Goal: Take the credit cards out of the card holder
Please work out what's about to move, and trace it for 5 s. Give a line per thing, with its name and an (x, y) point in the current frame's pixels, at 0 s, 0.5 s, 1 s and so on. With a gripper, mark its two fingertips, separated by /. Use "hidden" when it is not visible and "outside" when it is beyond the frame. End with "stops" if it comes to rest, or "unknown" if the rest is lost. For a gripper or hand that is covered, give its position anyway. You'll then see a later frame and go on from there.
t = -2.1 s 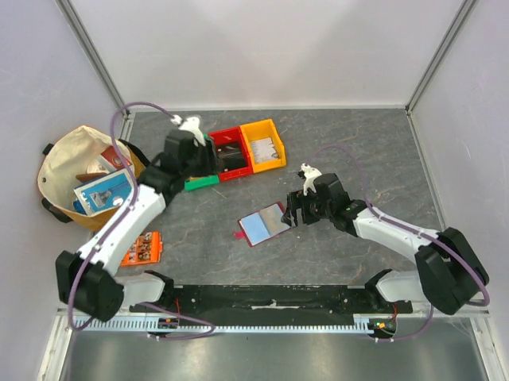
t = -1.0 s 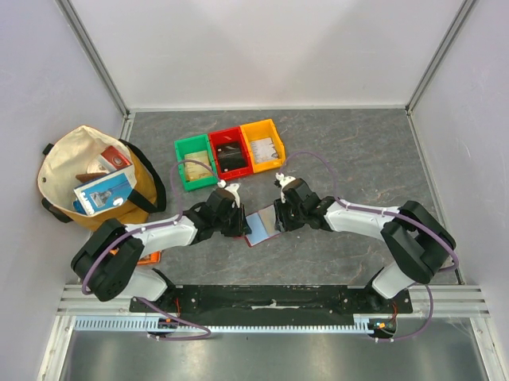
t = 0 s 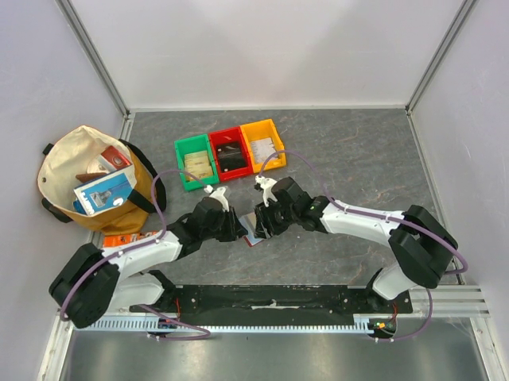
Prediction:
robot's left gripper: (244, 232)/(246, 231) (243, 227)/(245, 227) (243, 231)/(245, 230) (237, 237)/(237, 237) (238, 238)/(238, 238) (239, 237)/(239, 237) (239, 237)/(239, 237) (238, 228)/(244, 227) (256, 215)/(263, 214) (257, 220)/(261, 218) (260, 219)/(262, 218)
robot's right gripper: (255, 235)/(264, 229) (259, 231)/(267, 225) (255, 234)/(269, 223) (250, 236)/(264, 223) (254, 233)/(264, 223) (258, 223)/(268, 215) (275, 212)/(286, 206) (276, 204)/(282, 201) (273, 208)/(276, 207) (275, 215)/(278, 215) (275, 215)/(278, 215)

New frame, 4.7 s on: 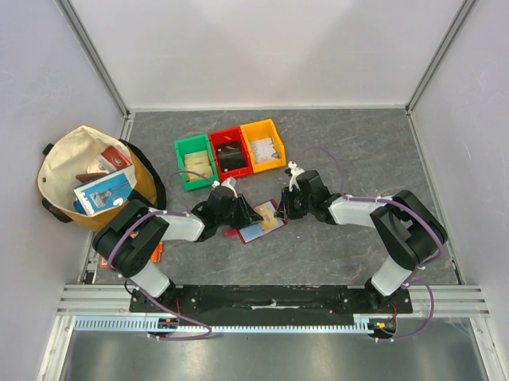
gold credit card: (266, 217) (266, 217) (266, 217) (266, 217) (266, 217) (265, 217) (265, 217) (265, 217) (265, 218) (263, 219) (252, 222)
robot's left gripper: (258, 220)/(262, 218) (260, 219)/(261, 219) (259, 220)/(259, 220) (256, 222)/(258, 220) (257, 221)/(259, 220) (257, 221)/(259, 220) (257, 221)/(258, 220) (257, 221)/(259, 220) (259, 219)/(260, 218) (258, 220)/(258, 220) (246, 223)/(246, 223)
robot's right gripper: (275, 215)/(278, 215) (275, 215)/(278, 215) (275, 215)/(278, 215) (275, 215)/(278, 215) (277, 217)/(279, 216) (275, 210)/(277, 209) (273, 205)/(273, 205) (273, 211)/(273, 211) stops

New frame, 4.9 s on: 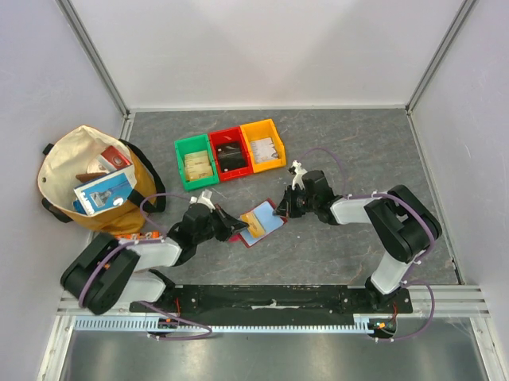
gold credit card: (253, 224) (243, 206) (239, 190) (239, 186) (242, 186) (247, 194) (249, 200) (249, 201) (239, 189) (199, 166) (197, 166)
robot's left gripper: (247, 224)/(247, 224) (236, 208)/(236, 208) (233, 192)/(233, 192) (234, 189)/(234, 189) (227, 184)/(236, 182) (228, 180)/(238, 185) (239, 191)/(243, 195) (242, 193)/(245, 196) (234, 185)/(234, 185) (190, 163)/(190, 163) (198, 161)/(198, 161)
robot's right gripper: (275, 213)/(275, 213) (271, 197)/(278, 197) (262, 190)/(266, 191) (249, 191)/(249, 192) (253, 188)/(253, 188) (258, 197)/(258, 197) (260, 203)/(260, 203) (259, 202)/(259, 202) (259, 205)/(264, 198) (273, 210)/(287, 202) (280, 210)/(297, 201)

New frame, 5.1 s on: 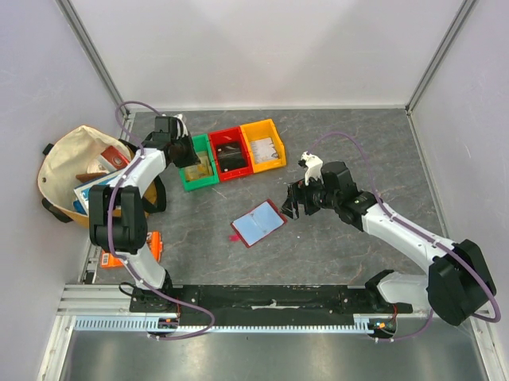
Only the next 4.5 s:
red card holder: (258, 223) (258, 223) (258, 223) (258, 223) (257, 223) (252, 225) (248, 226) stops
robot's left gripper: (200, 162)/(200, 162) (191, 160)/(201, 157) (207, 163)/(217, 162) (188, 190)/(198, 190) (205, 198)/(214, 198) (232, 231)/(235, 231) (239, 234)/(241, 233) (225, 228)/(233, 227) (168, 187)/(192, 181) (115, 198)/(138, 190)
robot's right gripper: (280, 210)/(297, 201) (281, 210)/(298, 202) (273, 220)/(287, 214) (257, 225)/(269, 219) (263, 223)/(279, 215) (266, 224)/(273, 221) (255, 230)/(256, 229) (254, 222)/(265, 216) (335, 168)/(361, 172) (372, 171)/(400, 180)

